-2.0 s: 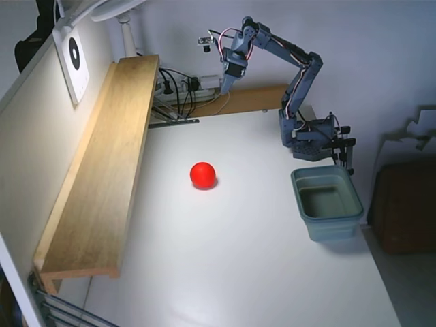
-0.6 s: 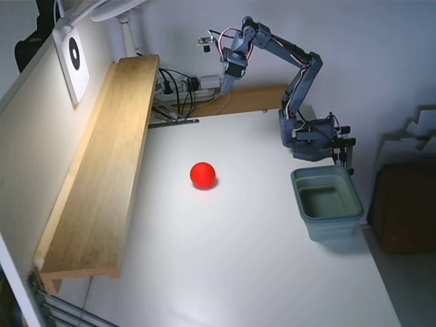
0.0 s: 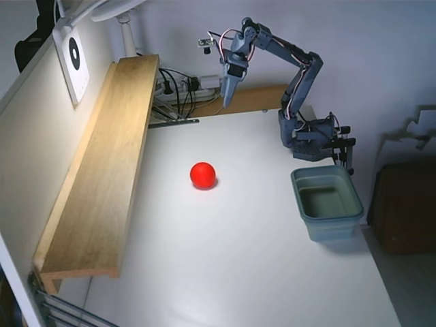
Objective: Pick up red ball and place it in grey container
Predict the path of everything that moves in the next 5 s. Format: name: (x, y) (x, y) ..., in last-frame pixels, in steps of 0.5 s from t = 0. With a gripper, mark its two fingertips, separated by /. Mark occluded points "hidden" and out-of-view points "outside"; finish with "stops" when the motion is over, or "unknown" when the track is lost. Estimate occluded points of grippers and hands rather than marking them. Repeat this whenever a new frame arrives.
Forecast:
gripper: (222, 96)/(223, 109) (224, 102)/(230, 115) (224, 102)/(230, 115) (222, 106)/(228, 119) (212, 111)/(218, 124) (200, 117)/(205, 130) (197, 124)/(203, 138) (198, 132)/(204, 146) (201, 142)/(206, 157) (203, 149)/(211, 164) (206, 155)/(217, 169)

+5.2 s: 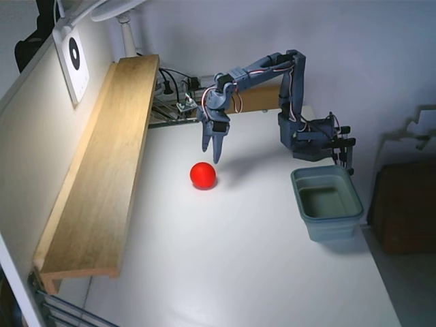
red ball: (203, 175) (203, 175) (203, 175) (203, 175) (203, 175) (203, 175) (202, 175) (202, 174) (202, 174) (202, 174) (201, 162)
gripper: (204, 152)/(214, 167) (202, 149)/(209, 164) (195, 155)/(202, 170) (189, 156)/(196, 171) (191, 164)/(197, 179) (191, 173)/(198, 189) (191, 175)/(195, 186) (191, 175)/(195, 185) (191, 175)/(195, 185) (191, 175)/(195, 185) (192, 165)/(196, 175)

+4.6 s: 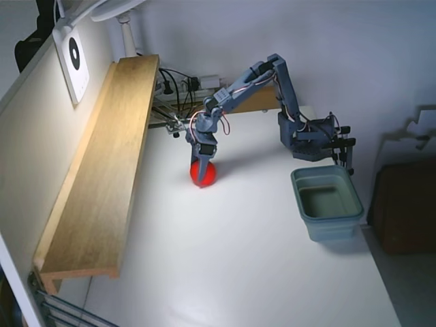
red ball: (203, 173) (201, 159) (197, 140) (195, 131) (209, 138) (248, 153) (290, 160) (315, 174) (321, 203) (330, 212) (327, 214)
gripper: (192, 174)/(196, 184) (191, 162)/(195, 172) (186, 141)/(190, 151) (184, 130)/(189, 139) (193, 142)/(203, 151) (232, 163)/(251, 169) (292, 173)/(318, 174) (302, 173)/(328, 173) (302, 171)/(341, 171) (302, 171)/(341, 171) (290, 170)/(325, 172)

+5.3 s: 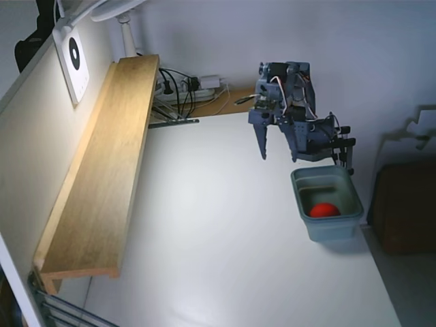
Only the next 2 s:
gripper: (268, 162)/(298, 166) (233, 142)/(249, 148) (215, 119)/(220, 123) (215, 101)/(215, 103) (219, 94)/(219, 94)

